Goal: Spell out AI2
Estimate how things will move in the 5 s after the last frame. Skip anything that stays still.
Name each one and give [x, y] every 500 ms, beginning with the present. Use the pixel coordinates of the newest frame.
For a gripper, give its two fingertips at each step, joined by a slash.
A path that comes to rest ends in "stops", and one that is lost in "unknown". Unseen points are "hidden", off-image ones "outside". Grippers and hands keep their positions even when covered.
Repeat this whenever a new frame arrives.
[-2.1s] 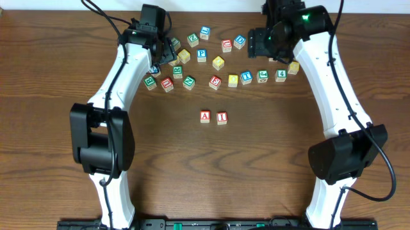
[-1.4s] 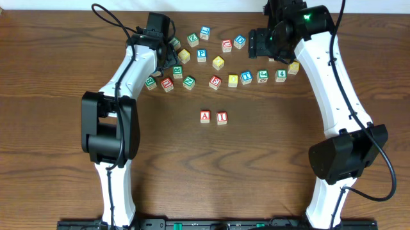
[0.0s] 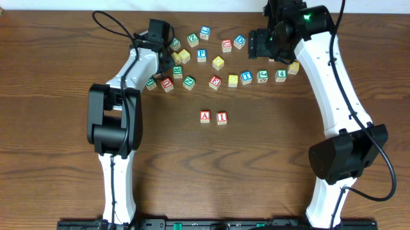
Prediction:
robot's left gripper: [148, 68]/[164, 61] [152, 67]/[160, 63] [150, 60]/[157, 57] [162, 60]/[171, 59] [208, 86]/[217, 86] [235, 103]/[244, 104] [235, 110]/[243, 110] [233, 113]/[244, 113] [228, 105]/[243, 106] [186, 73]/[204, 72] [162, 96]/[177, 93]
robot's right gripper: [251, 51]/[276, 52] [251, 51]/[276, 51] [252, 50]/[279, 51] [273, 42]/[301, 45] [317, 39]/[346, 47] [322, 40]/[351, 49] [321, 40]/[350, 49] [321, 40]/[350, 49] [320, 41]/[351, 50] [310, 56]/[337, 64] [268, 97]/[283, 97]

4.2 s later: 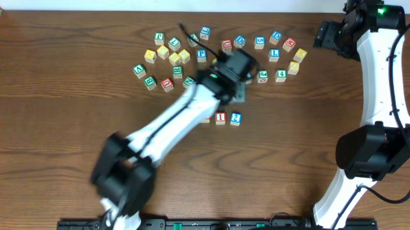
robot's left gripper: [222, 87]/[238, 88] [167, 80]/[184, 79] [166, 100]/[179, 98] [180, 109]/[189, 108] [186, 112]/[190, 112] [191, 112]/[196, 112] [192, 112]/[195, 112] [194, 119]/[195, 119] [201, 117]/[202, 117] [202, 117]/[203, 117] [207, 119]/[208, 119]
robot's right gripper: [320, 43]/[350, 52] [293, 70]/[315, 74] [259, 107]/[272, 107] [250, 121]/[259, 121] [246, 124]/[256, 125] [246, 122]/[252, 123] [241, 120]/[247, 121] [238, 119]/[244, 119] stops

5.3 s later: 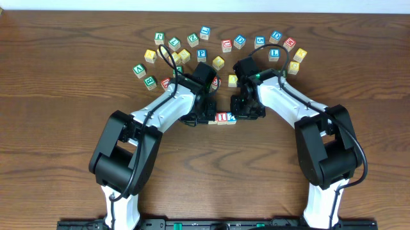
robot's left gripper: [207, 119]/[208, 119] [200, 113]/[201, 113] [192, 106]/[193, 106] [173, 94]/[174, 94] [152, 91]/[153, 90] [150, 91]/[151, 90] [150, 91]/[151, 90] [150, 91]/[151, 90] [150, 91]/[151, 90] [126, 62]/[130, 60] [113, 64]/[122, 62]
robot's right gripper: [237, 117]/[242, 117] [241, 114]/[245, 115] [243, 109]/[246, 109] [228, 117]/[230, 117] [220, 130]/[224, 130] [222, 133]/[227, 132] [223, 127]/[228, 127] [223, 124]/[228, 124] [225, 126]/[230, 125] [245, 95]/[251, 96] [256, 92]/[262, 92]

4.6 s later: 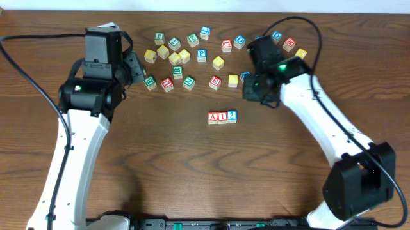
robot's left gripper: [122, 61]/[129, 59] [114, 65]/[122, 63] [117, 69]/[125, 66] [118, 70]/[126, 68] [105, 77]/[139, 68] stops
robot's right gripper: [251, 92]/[259, 93] [250, 99]/[255, 100] [239, 111]/[243, 111] [238, 111]/[242, 111] [253, 67]/[282, 68] [279, 65]/[319, 64] [286, 47]/[328, 44] [302, 106]/[341, 104] [293, 128]/[329, 125] [291, 132]/[325, 129] [291, 132]/[325, 129]

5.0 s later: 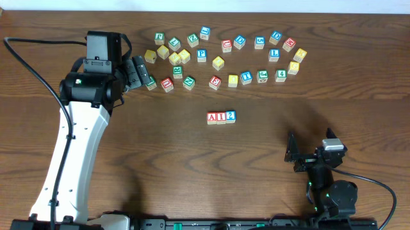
robot's left gripper: [105, 77]/[139, 68] [105, 77]/[139, 68] [105, 81]/[139, 72] [95, 66]/[133, 64] [91, 110]/[129, 110] [99, 128]/[135, 129] stops

